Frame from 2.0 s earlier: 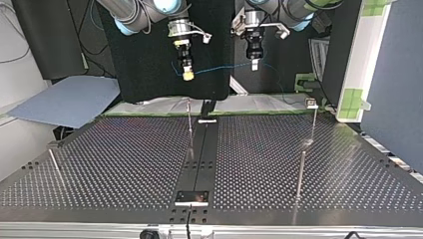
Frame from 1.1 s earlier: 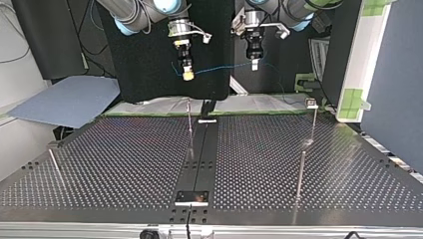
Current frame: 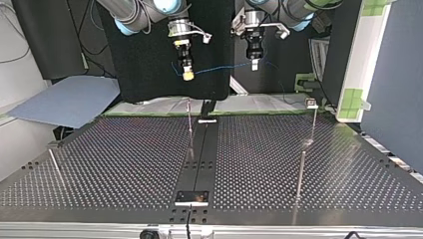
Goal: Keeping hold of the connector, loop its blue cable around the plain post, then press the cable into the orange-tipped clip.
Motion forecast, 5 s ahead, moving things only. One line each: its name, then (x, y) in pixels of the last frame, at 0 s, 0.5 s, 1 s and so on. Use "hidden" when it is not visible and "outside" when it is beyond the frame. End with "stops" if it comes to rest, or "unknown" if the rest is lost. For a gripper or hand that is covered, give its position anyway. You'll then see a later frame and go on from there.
blue cable with connector: (237, 66) (237, 66) (237, 66) (237, 66) (237, 66) (237, 66) (237, 66) (238, 67) (239, 67) (241, 78) (242, 92)
robot's left gripper: (255, 69) (255, 69) (255, 69) (255, 69) (255, 69) (255, 69) (256, 68) (253, 66) (253, 70) (257, 82) (268, 95)
robot's right gripper: (189, 76) (189, 76) (189, 76) (189, 76) (189, 76) (189, 76) (189, 76) (192, 68) (193, 71) (195, 84) (191, 103)

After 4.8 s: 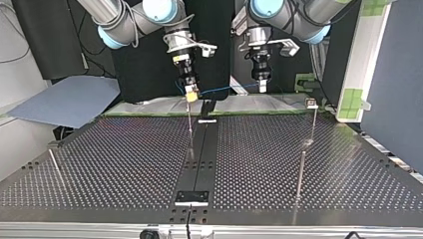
blue cable with connector: (242, 85) (242, 102) (247, 118) (258, 134) (267, 153) (273, 159) (277, 165) (276, 167) (273, 165) (273, 162) (274, 158)
robot's left gripper: (262, 91) (276, 105) (299, 124) (322, 149) (342, 176) (348, 183) (369, 196) (347, 192) (337, 185) (312, 170) (313, 169)
robot's right gripper: (194, 96) (183, 115) (165, 126) (180, 131) (183, 143) (189, 144) (192, 147) (189, 149) (194, 145) (204, 129) (207, 116)

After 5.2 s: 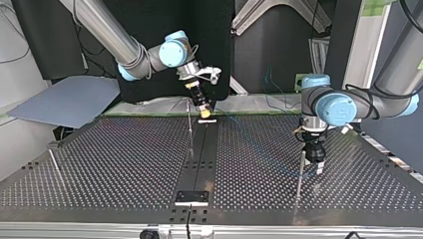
blue cable with connector: (273, 156) (270, 156) (267, 156) (264, 154) (262, 152) (260, 151) (256, 151) (256, 151) (258, 150) stops
robot's left gripper: (315, 169) (313, 170) (311, 169) (306, 166) (307, 166) (309, 166) (309, 166) (311, 166) (313, 166) stops
robot's right gripper: (207, 111) (206, 101) (205, 92) (198, 87) (190, 80) (185, 68) (178, 71) (173, 74) (168, 74) (164, 79) (164, 80)

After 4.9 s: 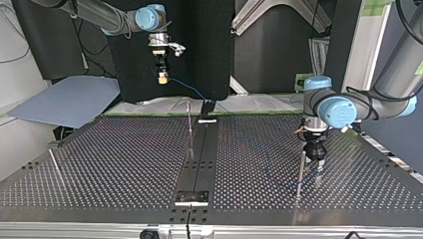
robot's left gripper: (315, 166) (315, 165) (312, 163) (314, 155) (315, 143) (334, 148) (360, 166) (343, 173) (312, 173) (315, 163) (310, 146)
robot's right gripper: (164, 80) (158, 80) stops

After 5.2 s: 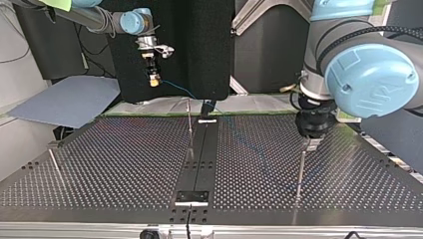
robot's left gripper: (309, 140) (314, 132) (330, 131) (330, 131) (311, 141) (270, 154) (251, 177) (265, 177) (266, 175) (270, 178) (267, 171)

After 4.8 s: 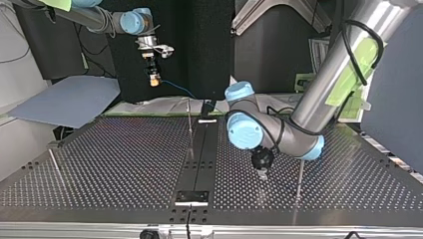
robot's left gripper: (267, 173) (261, 163) (258, 152) (254, 146) (243, 141) (238, 136) (231, 122) (223, 114) (214, 109) (213, 104) (213, 103)

